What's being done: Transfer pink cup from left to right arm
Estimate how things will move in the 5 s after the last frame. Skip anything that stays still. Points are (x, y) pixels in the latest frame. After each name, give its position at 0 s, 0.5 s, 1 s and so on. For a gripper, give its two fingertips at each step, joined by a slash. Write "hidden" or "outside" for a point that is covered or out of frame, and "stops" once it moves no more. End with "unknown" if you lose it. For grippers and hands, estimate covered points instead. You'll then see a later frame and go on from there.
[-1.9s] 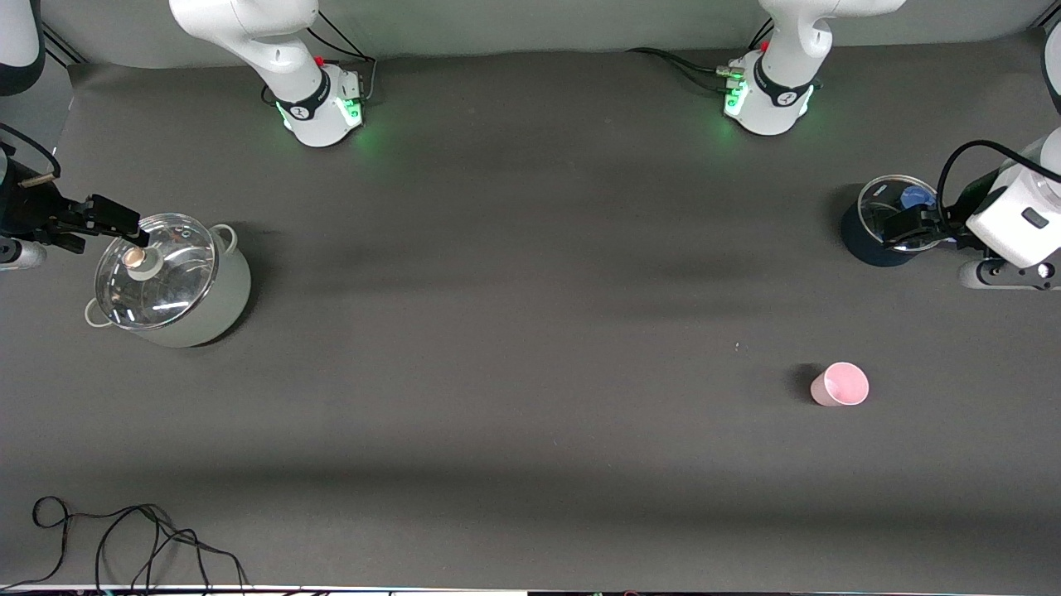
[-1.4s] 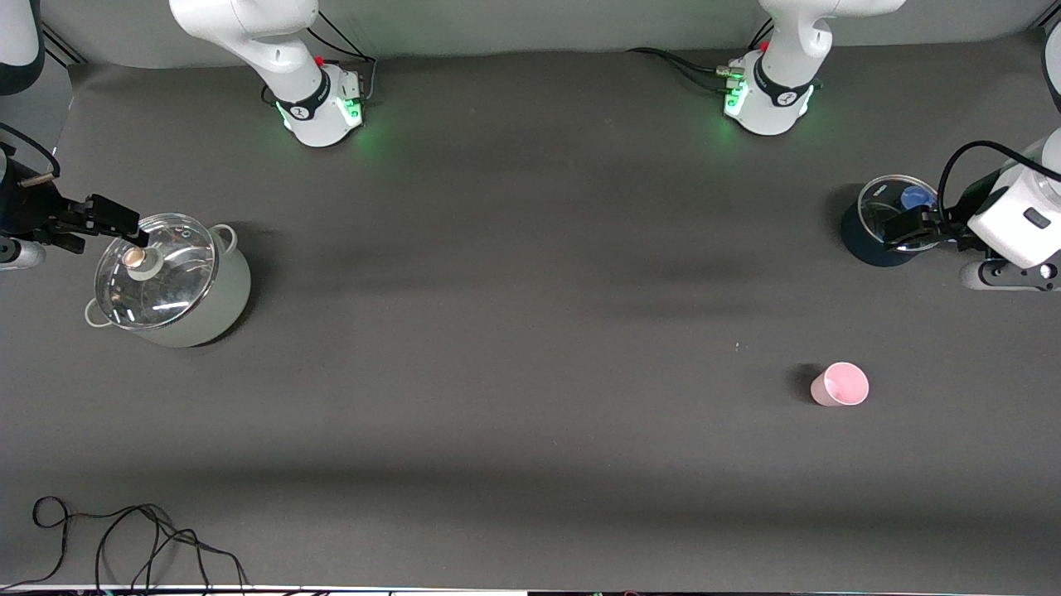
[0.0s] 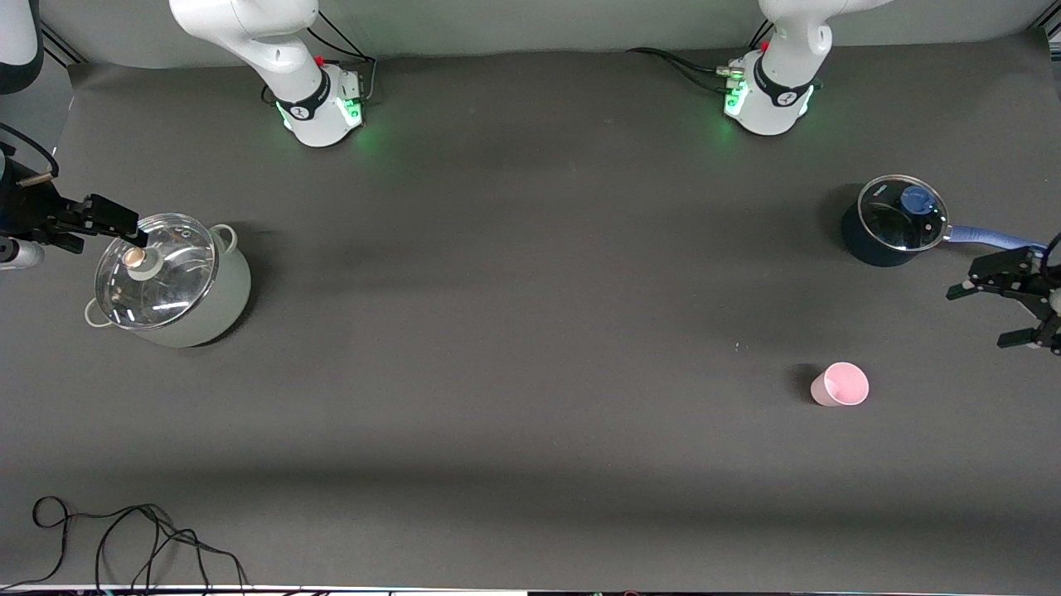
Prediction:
pink cup: (841, 384) (841, 384) (841, 384) (841, 384) (841, 384) (841, 384) (841, 384) (837, 383) (831, 395) (788, 394) (709, 380)
robot's left gripper: (950, 296)/(996, 341) (959, 318)/(986, 369) (934, 331)/(953, 380) (888, 334)/(909, 378) (855, 351)/(878, 392) (835, 356)/(857, 397) (815, 367)/(839, 408) (808, 377)/(826, 408) (806, 383)/(823, 412) (780, 403)/(798, 434) (708, 396)/(726, 430)

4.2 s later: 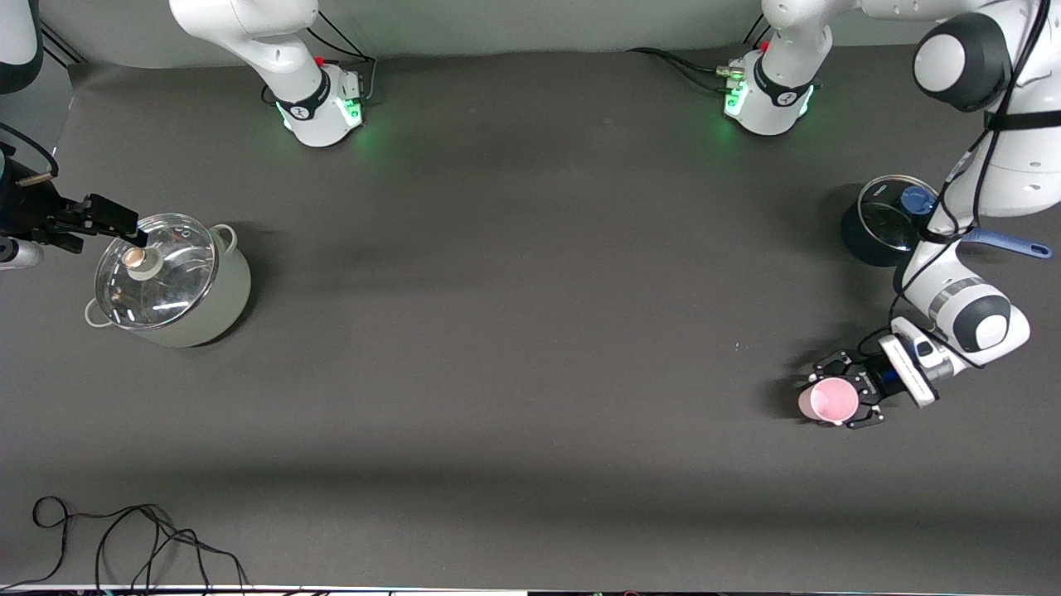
pink cup: (829, 401) (750, 387) (671, 373) (604, 343) (551, 294) (501, 247) stops
robot's left gripper: (798, 393)/(815, 423) (748, 407)/(766, 439) (660, 382)/(681, 416) (558, 317)/(583, 351) (497, 254)/(520, 288) (485, 243)/(507, 277) stops
robot's right gripper: (84, 247)/(143, 242) (84, 247)/(143, 242) (84, 247)/(143, 242) (84, 247)/(143, 242) (128, 240)/(184, 248) (235, 219)/(277, 246) (373, 228)/(411, 269) (446, 219)/(482, 261) (464, 215)/(500, 256) (488, 230)/(498, 240) (491, 234)/(494, 237)

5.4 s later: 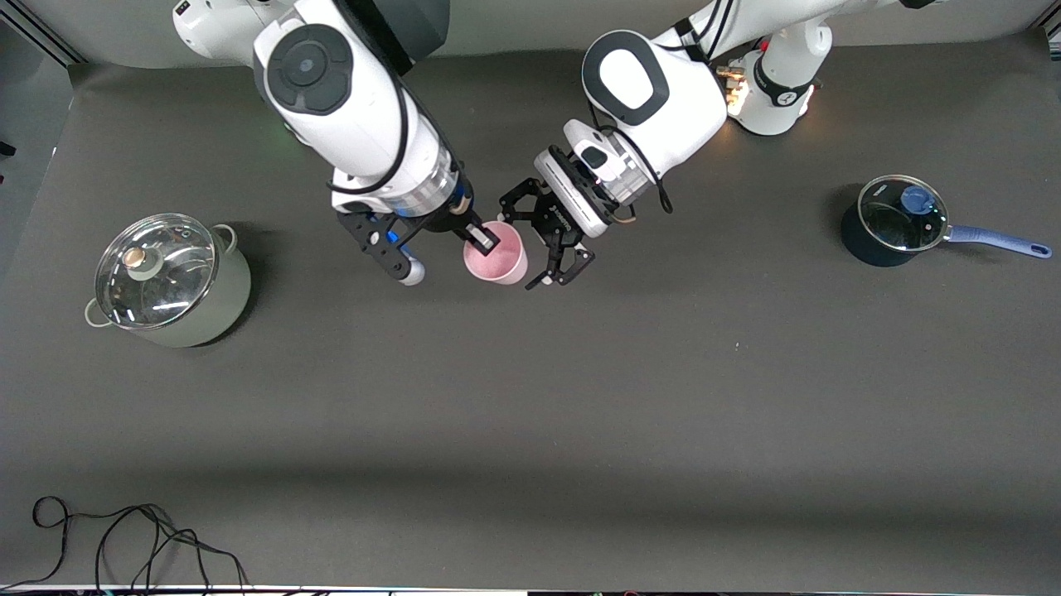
pink cup: (496, 253) (363, 269) (228, 283) (197, 301) (232, 315) (267, 321) (297, 328) stops
robot's left gripper: (491, 239)/(525, 286) (530, 287)/(568, 330) (583, 315)/(615, 360) (594, 311)/(620, 357) (605, 306)/(625, 352) (650, 284)/(664, 327) (740, 250)/(766, 288) (836, 225)/(882, 250) (900, 229)/(965, 240) (906, 242)/(975, 247) (894, 241)/(962, 242)
robot's right gripper: (481, 242)/(484, 244) (369, 270)/(371, 272) (200, 282)/(204, 283) (167, 303)/(170, 304) (215, 317)/(217, 317) (248, 319)/(250, 320) (285, 328)/(287, 329) (280, 330)/(289, 331) (263, 322)/(302, 325) (211, 289)/(261, 293) (125, 242)/(185, 247)

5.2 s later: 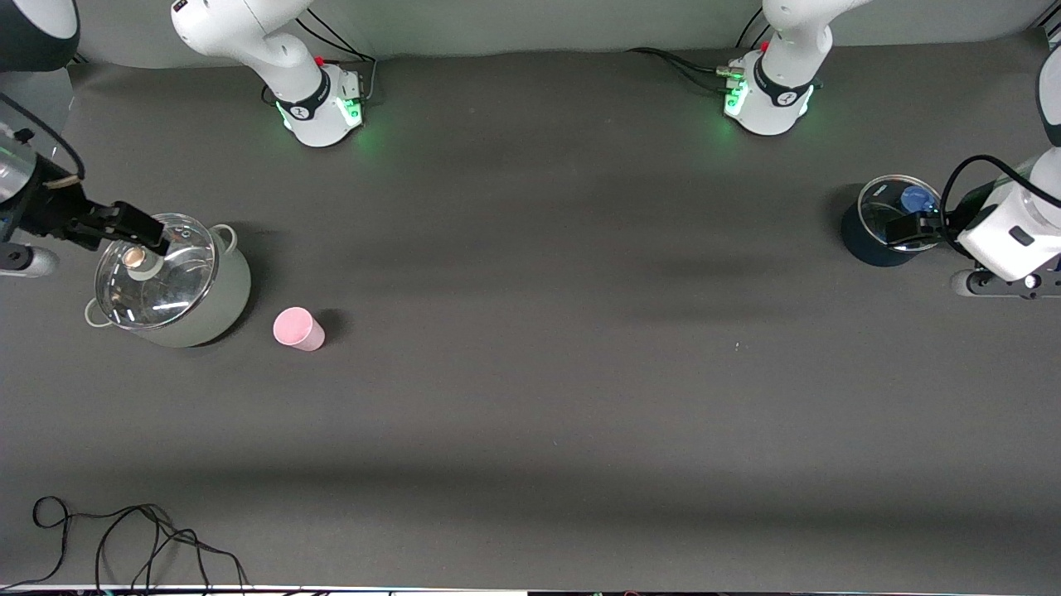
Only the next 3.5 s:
robot's right gripper: (101, 244)/(164, 249) (68, 253)/(131, 263) (68, 254)/(132, 264) (70, 256)/(132, 266) (85, 254)/(148, 261) (78, 262)/(143, 265) (90, 272)/(154, 274) (90, 273)/(154, 275)

